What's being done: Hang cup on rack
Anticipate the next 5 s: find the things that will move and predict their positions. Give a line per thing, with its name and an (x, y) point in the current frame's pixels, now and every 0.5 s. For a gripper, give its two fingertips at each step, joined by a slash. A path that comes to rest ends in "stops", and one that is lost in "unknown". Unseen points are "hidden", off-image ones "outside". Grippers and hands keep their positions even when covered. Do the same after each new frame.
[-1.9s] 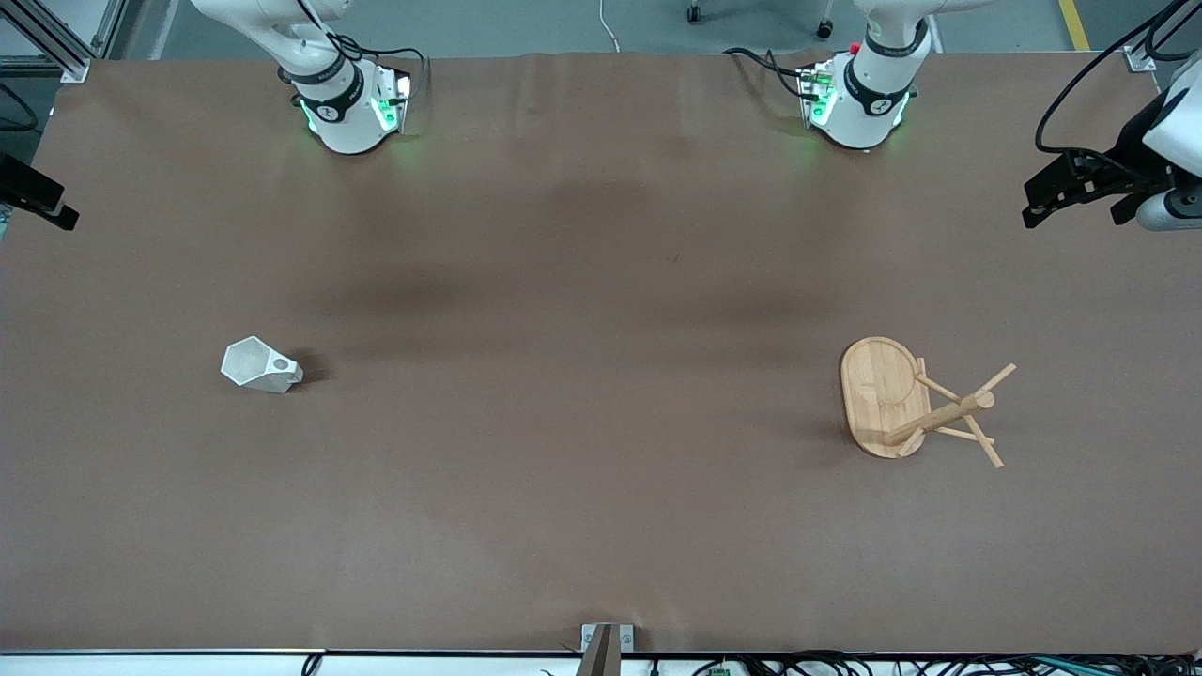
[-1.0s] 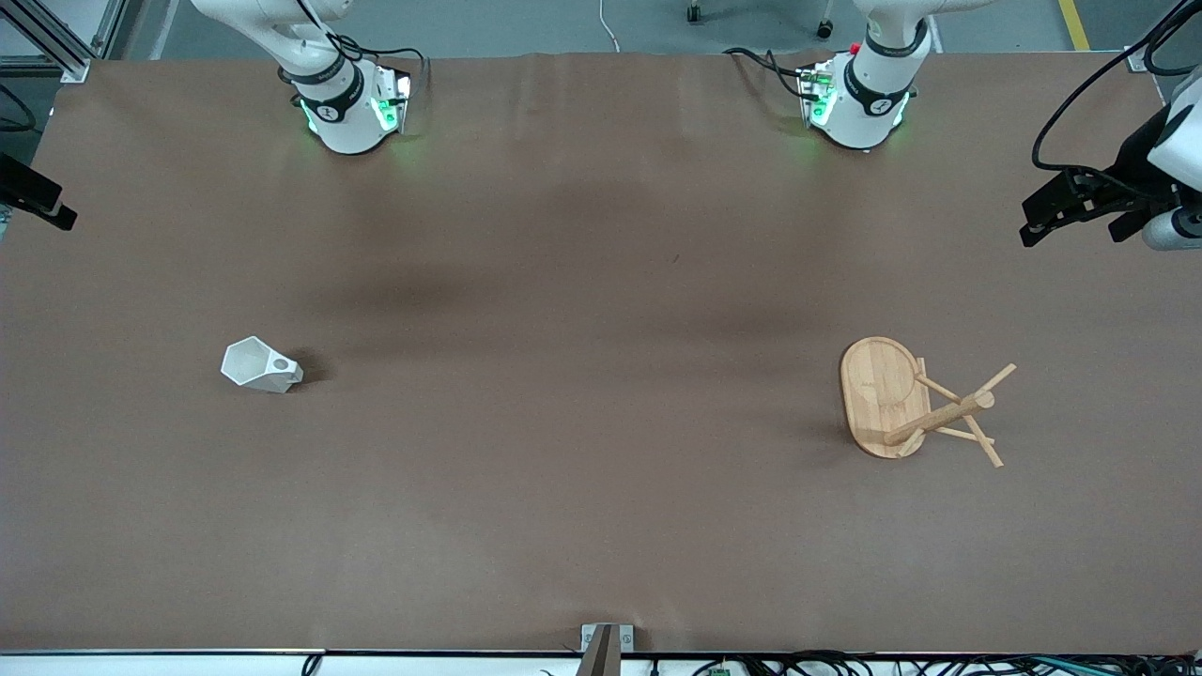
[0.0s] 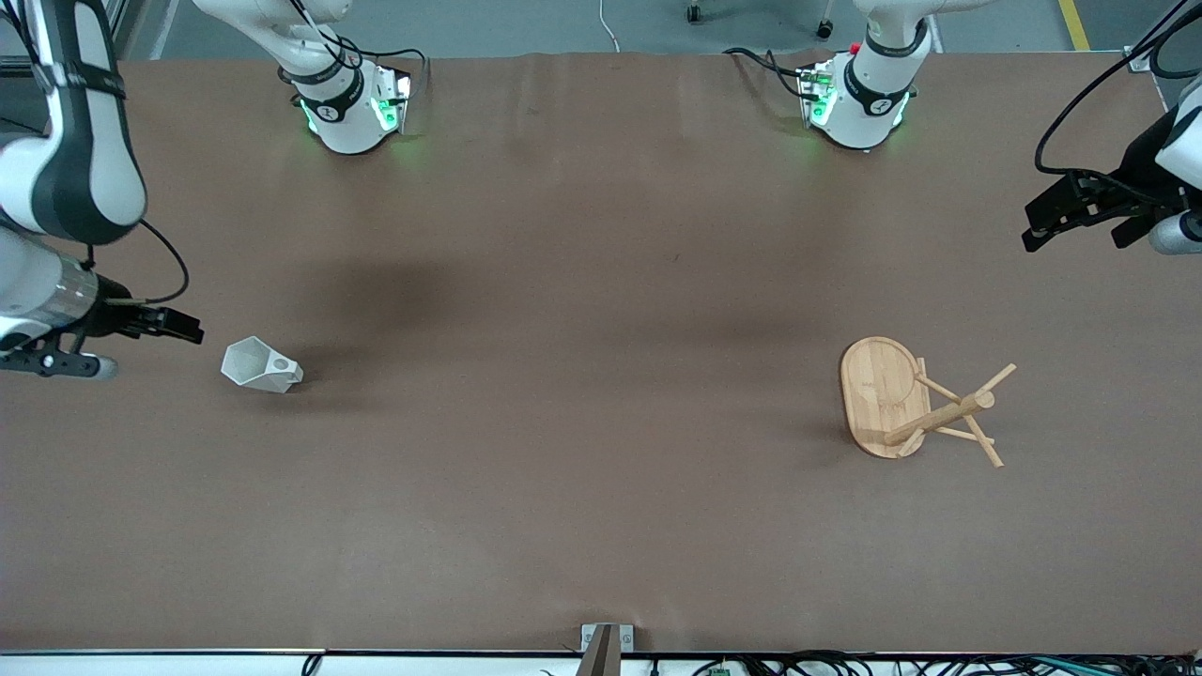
white faceted cup: (259, 364) (259, 364) (259, 364) (261, 364) (240, 357) (293, 325) (374, 285) (454, 244) (492, 217) (501, 209) (498, 204)
robot's left gripper: (1028, 245)/(1110, 241) (1009, 242)/(1088, 242) (987, 245)/(1063, 246) (985, 249)/(1060, 251) (941, 238)/(1018, 247) (781, 234)/(851, 263) (643, 219)/(698, 266) (573, 184)/(618, 240) (534, 166)/(571, 225) (514, 151)/(548, 211) (505, 169)/(536, 227)
robot's right gripper: (139, 332)/(195, 337) (189, 356)/(239, 359) (211, 358)/(251, 360) (236, 361)/(245, 361) (222, 357)/(226, 357) (239, 343)/(243, 343) (342, 293)/(343, 292) (447, 247)/(448, 245) (488, 219)/(488, 218) (496, 212)/(496, 211) (495, 207)/(495, 206)

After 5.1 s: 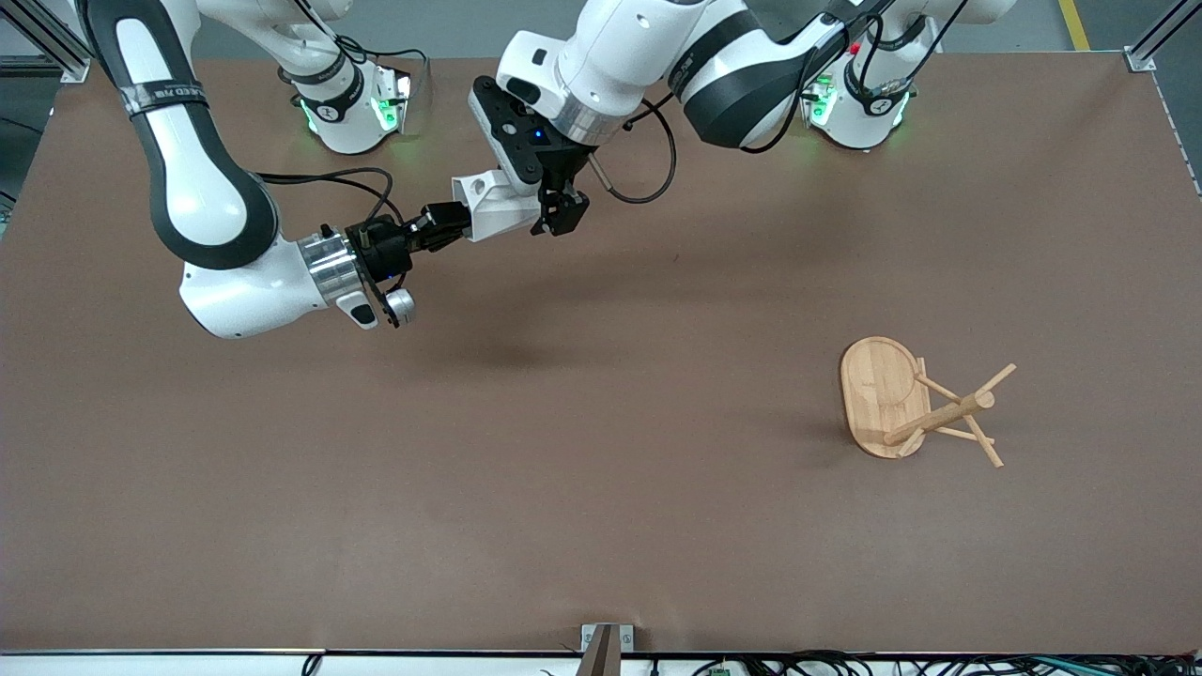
white faceted cup: (498, 203) (496, 199) (501, 206) (565, 255) (671, 313) (760, 344) (805, 347) (837, 352) (859, 359) (880, 365) (887, 371)
robot's left gripper: (504, 171)/(535, 229) (499, 175)/(522, 222) (504, 181)/(526, 226) (544, 208)/(570, 252) (677, 280)/(716, 318) (764, 313)/(811, 340) (794, 314)/(844, 330) (811, 317)/(859, 329) (842, 325)/(888, 339) (864, 337)/(910, 349) (872, 342)/(918, 355)
robot's right gripper: (495, 207)/(495, 205) (493, 204)/(494, 203) (494, 205)/(495, 202) (427, 227)/(450, 212) (256, 282)/(306, 274) (126, 268)/(196, 267) (48, 211)/(123, 217) (9, 217)/(92, 224) stops

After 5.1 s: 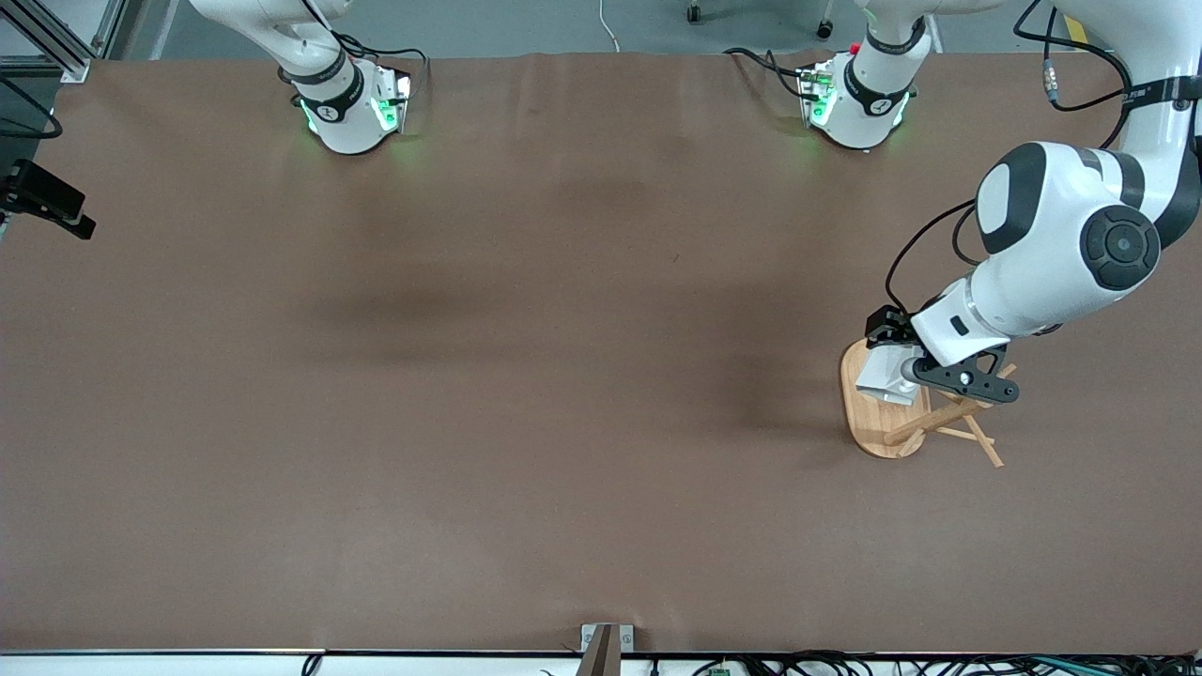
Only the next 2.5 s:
white faceted cup: (888, 372) (895, 378) (904, 384) (914, 394) (920, 413) (920, 409)
robot's left gripper: (872, 343)/(918, 356) (884, 349)/(930, 362) (890, 357)/(935, 369) (893, 359)/(949, 374) (894, 343)/(957, 350) (935, 277)/(1010, 283)

